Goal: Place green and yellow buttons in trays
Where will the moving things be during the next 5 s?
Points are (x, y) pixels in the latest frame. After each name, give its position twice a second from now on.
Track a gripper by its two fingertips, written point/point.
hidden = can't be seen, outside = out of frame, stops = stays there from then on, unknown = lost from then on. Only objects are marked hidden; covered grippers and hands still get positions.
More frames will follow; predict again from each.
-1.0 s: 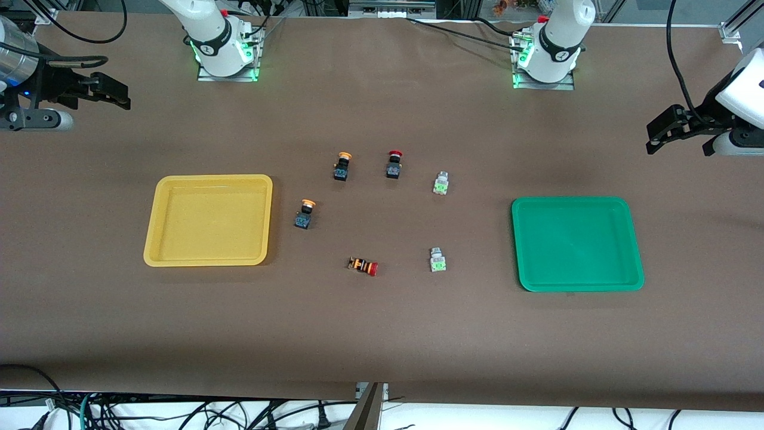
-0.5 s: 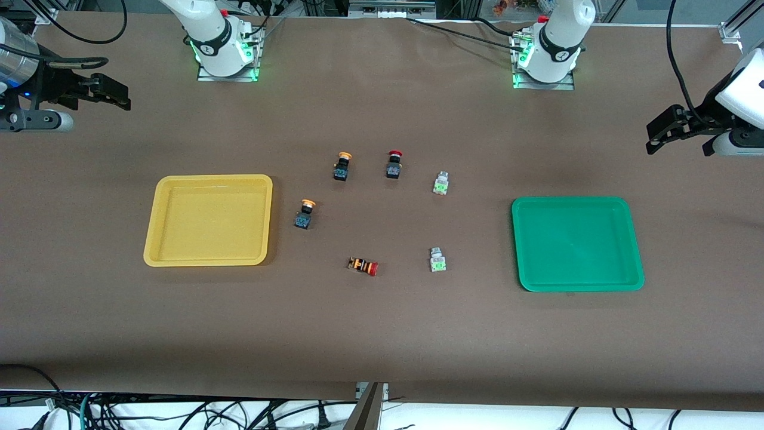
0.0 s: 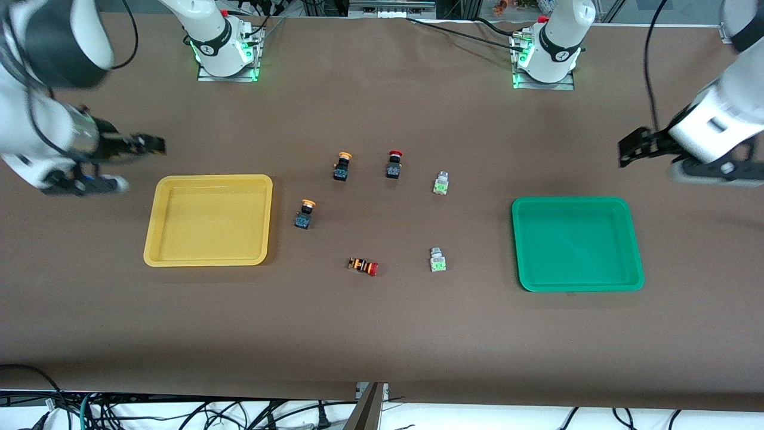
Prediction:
yellow-capped black button: (304, 214) (304, 214) (304, 214) (304, 214) (297, 214) (266, 213) (223, 214) (184, 216) (189, 216) hidden (190, 216)
green and white button: (438, 259) (438, 259) hidden hidden hidden hidden hidden hidden (553, 251) stops
robot's left gripper: (622, 163)/(670, 166) (517, 233)/(556, 233) (441, 269)/(475, 261) (417, 266)/(448, 261) (429, 264)/(443, 262) (510, 251)/(526, 252) (556, 250)/(570, 254) (545, 246)/(573, 253) (470, 209)/(504, 213) (429, 190)/(459, 194) (426, 182)/(448, 186)
robot's right gripper: (120, 152)/(163, 151) (224, 203)/(258, 208) (279, 208)/(310, 216) (287, 213)/(315, 221) (295, 217)/(308, 220) (267, 217)/(281, 219) (204, 217)/(219, 218) (175, 216)/(188, 217) (173, 217)/(193, 219) (203, 210)/(234, 210) (251, 196)/(283, 200)

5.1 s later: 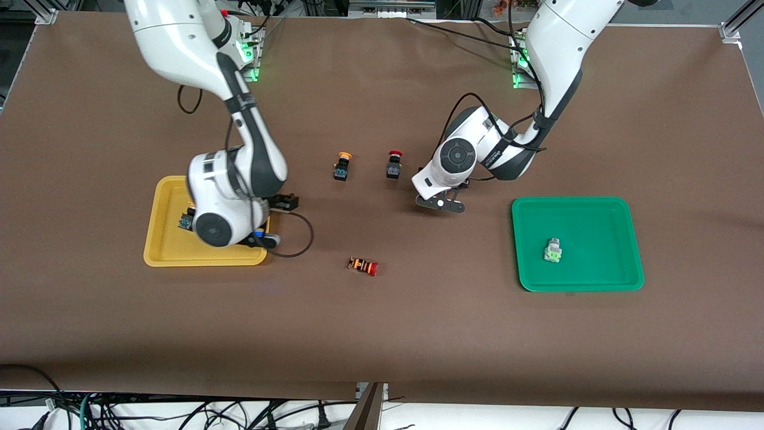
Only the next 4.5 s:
yellow-capped black button: (343, 166) (343, 166) (343, 166) (343, 166) (327, 172) (268, 195) (233, 210) stops
robot's left gripper: (427, 182)/(446, 186) (444, 182)/(458, 184) (537, 194)/(553, 198) (604, 230)/(619, 236) (590, 253)/(604, 259) (583, 251)/(607, 262) (611, 241)/(650, 256) (635, 213)/(684, 223) (659, 172)/(707, 170) (648, 163)/(695, 162)
robot's right gripper: (259, 193)/(291, 197) (304, 180)/(335, 185) (320, 175)/(350, 179) (329, 170)/(353, 173) (328, 174)/(341, 176) (245, 201)/(259, 202) (223, 213)/(237, 213) (221, 219)/(252, 217) (195, 214)/(229, 213) (120, 162)/(163, 163)

